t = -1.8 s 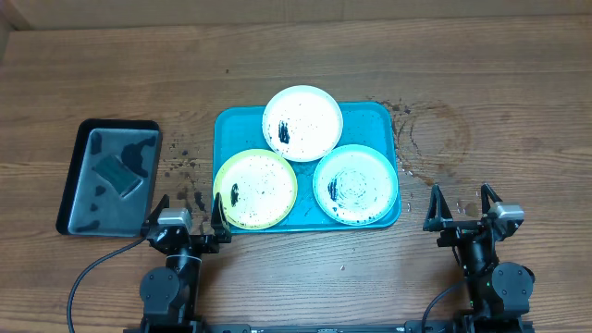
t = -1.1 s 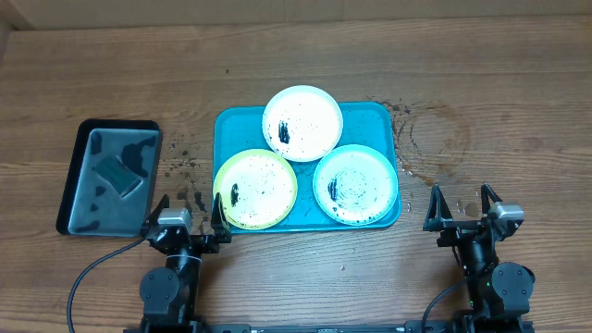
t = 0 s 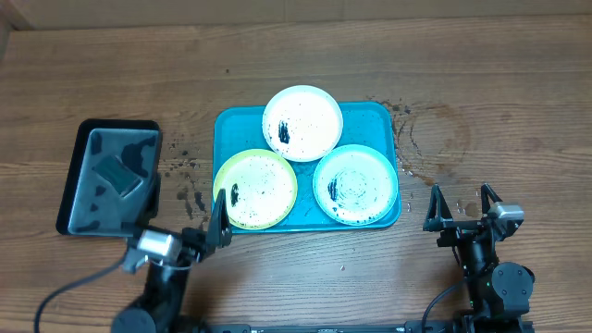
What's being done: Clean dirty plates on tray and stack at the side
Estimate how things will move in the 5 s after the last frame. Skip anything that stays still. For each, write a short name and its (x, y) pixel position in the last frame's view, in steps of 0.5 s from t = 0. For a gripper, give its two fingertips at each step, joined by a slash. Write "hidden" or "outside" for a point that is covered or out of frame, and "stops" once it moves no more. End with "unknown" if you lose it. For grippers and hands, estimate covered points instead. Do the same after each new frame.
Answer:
robot's left gripper: (160, 170)/(219, 184) (169, 106)/(223, 111) (85, 117)/(126, 89) (102, 179)/(134, 147) (115, 198)/(140, 172) (125, 191)/(136, 180) (122, 188)/(136, 174) (99, 179)/(129, 150) (111, 166)/(112, 166) (115, 203)/(146, 173) (133, 185)/(134, 183)

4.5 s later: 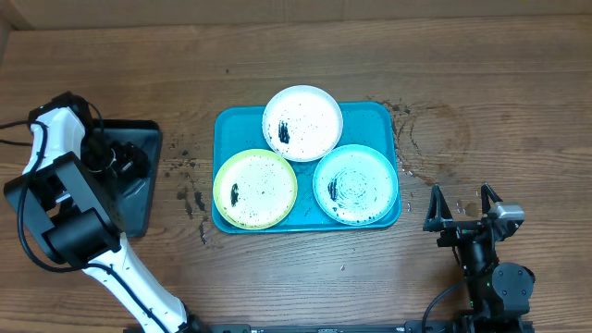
dark green sponge: (120, 177) (116, 172) (115, 170) (116, 172) (117, 172) (116, 169) (116, 171) (116, 164) (113, 153) (101, 143) (116, 155)
robot's left gripper: (115, 203)/(146, 173) (133, 185)/(134, 183) (102, 181)/(129, 155) (110, 166)/(110, 166) (113, 191)/(137, 168) (114, 183)/(134, 163) (115, 172)/(116, 172) (95, 147)/(96, 146) (112, 145)/(112, 145) (98, 125)/(98, 125) (121, 156)/(121, 156)

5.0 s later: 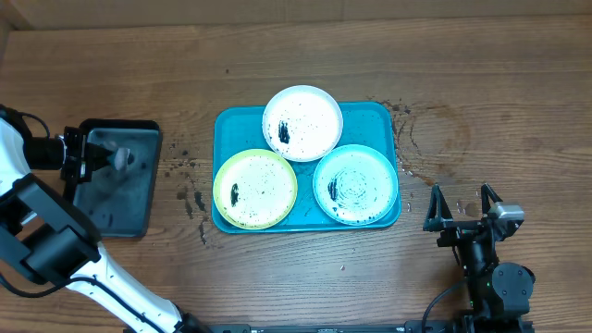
dark green sponge: (115, 156) (101, 155) (88, 152) (88, 146) (243, 169) (258, 189) stops
robot's left gripper: (121, 156)/(121, 156) (120, 166)/(120, 166) (101, 165)/(101, 165) (82, 135)/(82, 135) (246, 159)/(246, 159) (259, 190)/(260, 190) (240, 177)/(273, 173) (144, 135)/(185, 104) (144, 139)/(184, 108) (149, 139)/(188, 108) (161, 136)/(190, 113)
robot's right gripper: (435, 186)/(482, 186) (435, 186)/(482, 186) (435, 186)/(482, 186) (435, 186)/(482, 186) (435, 186)/(482, 186) (435, 186)/(482, 186) (435, 186)/(483, 186) (441, 181)/(489, 175) (455, 149)/(520, 124) (344, 94)/(378, 92) (287, 148)/(301, 147)

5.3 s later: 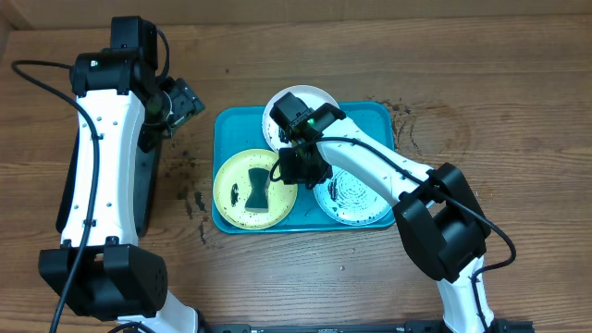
dark green sponge: (258, 190) (259, 190) (259, 189) (258, 187) (258, 186) (257, 186) (257, 187) (249, 187) (234, 185) (242, 179) (243, 181)
robot's left gripper: (160, 139)/(193, 113) (168, 138)/(202, 115) (193, 139)/(224, 125) (227, 154)/(252, 147) (232, 154)/(251, 150) (246, 169)/(264, 166) (247, 178)/(267, 176) (255, 183)/(257, 183) (224, 176)/(224, 176) (253, 152)/(253, 152) (253, 177)/(253, 177)

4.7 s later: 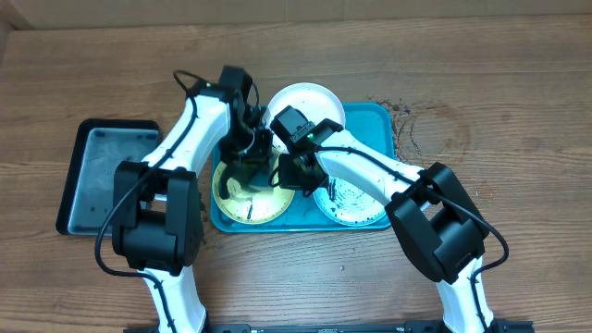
dark green sponge: (256, 178) (232, 185) (241, 179) (232, 191) (203, 170) (160, 137) (120, 147) stops
yellow plate: (253, 184) (253, 184) (253, 184) (252, 185) (253, 173) (254, 153) (255, 142) (257, 144) (258, 148) (254, 151) (304, 116)
robot's left gripper: (264, 167)/(264, 167) (228, 173)/(228, 173) (237, 167)/(237, 167) (241, 190)/(242, 190) (208, 151)/(208, 151) (141, 125)/(141, 125) (109, 137)/(109, 137) stops
robot's right gripper: (296, 185)/(296, 185) (296, 185)/(296, 185) (295, 185)/(295, 185) (295, 186)/(295, 186) (295, 187)/(295, 187) (305, 130)/(305, 130) (277, 121)/(277, 121) (270, 121)/(270, 121) (272, 123)/(273, 123) (280, 132)/(280, 132) (318, 92)/(318, 92)

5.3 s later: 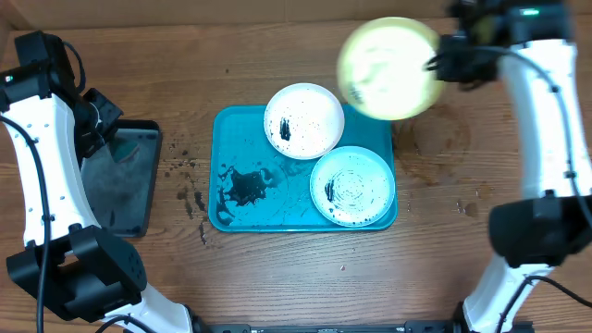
dark green sponge: (122, 147) (123, 147) (125, 146) (135, 142) (151, 137) (165, 133) (176, 132) (216, 135) (236, 147) (245, 151) (258, 160)
yellow plate: (391, 68) (469, 111) (456, 131) stops
white plate: (304, 121) (304, 121) (304, 121) (304, 121) (304, 121) (302, 122) (288, 134) (261, 163) (256, 161) (256, 155) (256, 154)
robot's left gripper: (110, 138)/(110, 138) (111, 137)/(111, 137) (111, 137)/(111, 136) (133, 126)/(133, 126) (150, 121)/(151, 121) (156, 119)/(156, 119) (163, 115)/(163, 115) (215, 127)/(216, 127) (238, 136)/(238, 136) (243, 144)/(244, 144) (260, 150)/(260, 150)
robot's right gripper: (445, 75)/(445, 75) (506, 134)/(506, 134) (470, 134)/(488, 146) (359, 103)/(380, 103) (334, 118)/(354, 117) (338, 121)/(346, 121) (327, 126)/(327, 126) (304, 157)/(304, 157) (296, 158)/(296, 158) stops

